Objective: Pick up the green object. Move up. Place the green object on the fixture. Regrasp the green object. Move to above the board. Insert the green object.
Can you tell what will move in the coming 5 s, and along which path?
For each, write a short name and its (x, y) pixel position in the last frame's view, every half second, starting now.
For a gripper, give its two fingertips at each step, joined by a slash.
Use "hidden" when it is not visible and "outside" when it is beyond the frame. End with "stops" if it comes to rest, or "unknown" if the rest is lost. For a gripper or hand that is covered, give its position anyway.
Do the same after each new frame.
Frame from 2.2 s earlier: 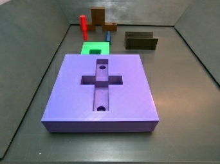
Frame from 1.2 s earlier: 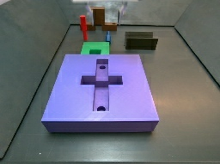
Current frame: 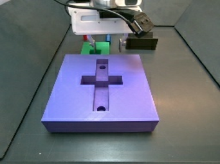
green U-shaped block: (95, 51) (96, 51) (96, 51) (96, 50) (95, 50) (94, 49) (94, 43) (97, 37) (107, 31) (117, 28) (126, 25)
gripper: (119, 51)/(96, 52) (120, 56)/(97, 56) (119, 59)/(96, 59) (112, 60)/(101, 60) (110, 59)/(100, 58) (109, 58)/(99, 58) (109, 58)/(99, 58) (110, 46)/(99, 46) (127, 32)/(115, 32) (139, 29)/(127, 29) (146, 28)/(134, 27)

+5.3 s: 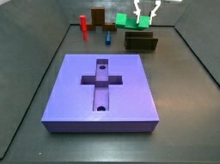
green U-shaped block: (132, 23) (137, 24) (140, 28) (140, 32) (142, 34) stops
gripper: (149, 24)/(138, 23) (154, 20)/(142, 20) (156, 25)/(145, 25) (155, 30)/(145, 31) (157, 32)/(147, 33) (166, 29)/(143, 29) (171, 20)/(146, 20) (172, 18)/(148, 19) (172, 16)/(147, 17) (170, 16)/(146, 18) (166, 20)/(143, 22)

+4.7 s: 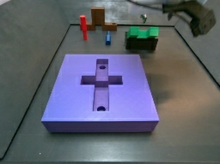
gripper: (168, 18)/(144, 20) (166, 20)/(143, 22) (162, 27)/(140, 29) (159, 33)/(138, 32) (159, 35)/(138, 33) (161, 34)/(140, 33) (162, 35)/(141, 34) (161, 36)/(141, 35) (161, 35)/(141, 34) (156, 35)/(147, 34) (157, 35)/(147, 34)

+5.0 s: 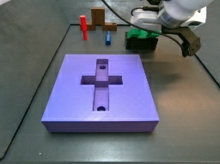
green U-shaped block: (143, 34) (146, 26) (150, 18) hidden hidden hidden hidden hidden (119, 1) (107, 23) (104, 43)
gripper: (157, 35)/(147, 34) (156, 35)/(147, 34) (161, 28)/(151, 27) outside outside outside outside outside outside (134, 21)/(115, 19) (128, 42)/(110, 41)

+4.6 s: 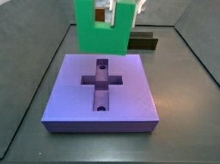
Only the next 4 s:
green U-shaped block: (104, 29) (103, 47) (106, 53) (106, 58) (100, 62) (99, 62) (99, 64) (99, 65) (100, 67)
gripper: (132, 25)/(113, 23) (130, 44)/(112, 44) (133, 50)/(116, 50) (131, 57)/(114, 57) (123, 59)/(106, 59) (124, 59)/(108, 60) (123, 61)/(107, 62) (123, 62)/(107, 63) (123, 67)/(107, 68)

